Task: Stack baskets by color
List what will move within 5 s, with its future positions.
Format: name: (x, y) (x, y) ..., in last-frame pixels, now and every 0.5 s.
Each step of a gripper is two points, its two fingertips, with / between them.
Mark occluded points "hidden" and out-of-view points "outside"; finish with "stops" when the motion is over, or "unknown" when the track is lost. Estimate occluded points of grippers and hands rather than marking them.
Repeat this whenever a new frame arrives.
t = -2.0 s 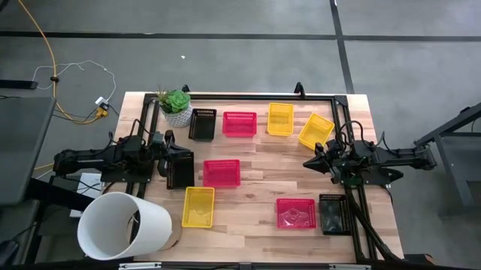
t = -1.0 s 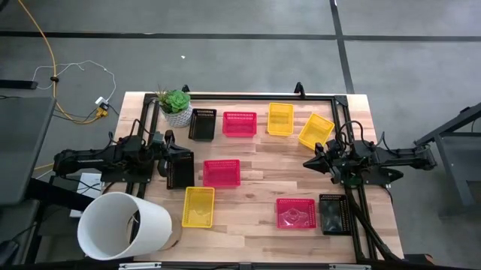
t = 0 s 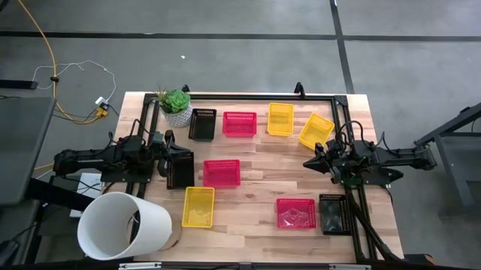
robot's left gripper: (190, 152)/(190, 152) (190, 152)/(190, 152) (190, 152)/(190, 152) (190, 152)/(190, 152) (190, 149)/(190, 149) (192, 135)/(192, 136) (189, 141)/(192, 150) (167, 149)/(174, 155) (184, 156)/(186, 166) (190, 159)/(192, 169) (211, 138)/(212, 148)

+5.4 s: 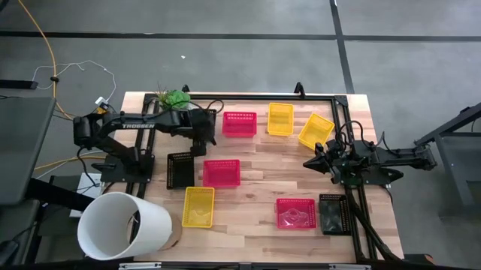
black plastic basket: (203, 124) (203, 124) (203, 125) (198, 126) (190, 141) (182, 154) (181, 157) (180, 159) (180, 160) (180, 159) (181, 157)
black plastic basket: (180, 170) (180, 170) (180, 170) (180, 170) (180, 170) (180, 170) (180, 170) (180, 170) (180, 169) (181, 165) (181, 161)
robot's left gripper: (206, 131)/(206, 140) (202, 134)/(202, 143) (202, 135)/(202, 139) (195, 141)/(195, 141) (186, 150)/(186, 150) (178, 176)/(178, 176) (177, 184)/(177, 184) (180, 179)/(180, 179) (181, 173)/(181, 173) (183, 167)/(183, 167) (184, 165)/(184, 170)

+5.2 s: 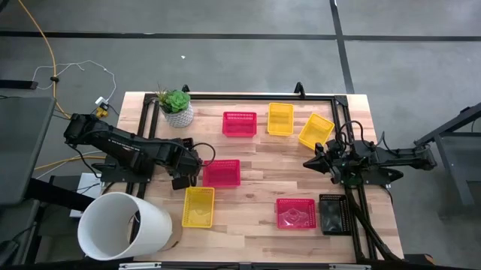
robot's left gripper: (183, 162)/(184, 170) (194, 159)/(197, 167) (193, 161)/(193, 162) (192, 165)/(192, 165) (191, 166)/(191, 166) (191, 165)/(191, 165) (190, 166)/(190, 166) (195, 157)/(195, 157) (209, 138)/(209, 138) (212, 140)/(212, 140) (208, 149)/(208, 149)

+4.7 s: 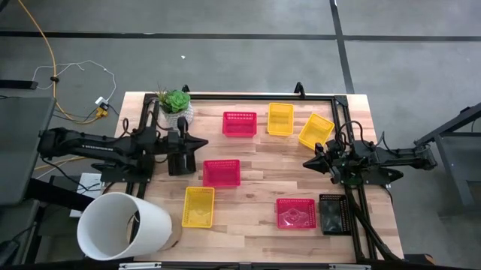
black plastic basket: (335, 214) (335, 214) (335, 214) (335, 214) (335, 214) (335, 214) (335, 214) (335, 213) (334, 212) (329, 207) (304, 190)
robot's left gripper: (209, 142)/(209, 142) (208, 153)/(208, 153) stops
robot's right gripper: (303, 165)/(303, 165) (303, 151)/(303, 151) (312, 149)/(312, 149) (295, 152)/(295, 152) (285, 154)/(285, 154) (280, 156)/(280, 154) (316, 191)/(320, 184) (328, 201)/(330, 193) (328, 197)/(329, 189) (330, 190)/(330, 189) (327, 179)/(327, 179)

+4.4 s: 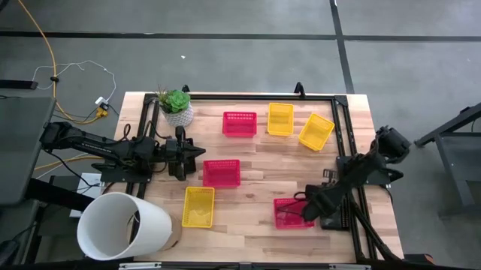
black plastic basket: (334, 211) (309, 193) (285, 175) (254, 157) (223, 148) (223, 137) (222, 131) (223, 131) (224, 133) (216, 133) (208, 152)
pink plastic basket: (294, 213) (288, 212) (282, 211) (277, 211) stops
robot's left gripper: (206, 151)/(206, 151) (206, 150)/(206, 150) (206, 150)/(206, 150) (205, 149)/(205, 149) (201, 151)/(201, 151) (209, 144)/(210, 150) (211, 129)/(218, 139) (214, 126)/(218, 131) (216, 130)/(216, 130) (200, 125)/(200, 125) (196, 148)/(196, 148)
robot's right gripper: (329, 191)/(330, 190) (330, 183)/(330, 183) (311, 160)/(311, 160) (264, 140)/(264, 140) (229, 135)/(229, 135) (234, 126)/(234, 126) (239, 118)/(239, 118) (238, 119)/(238, 119) (238, 122)/(241, 118) (262, 128)/(271, 116) (272, 133)/(281, 123)

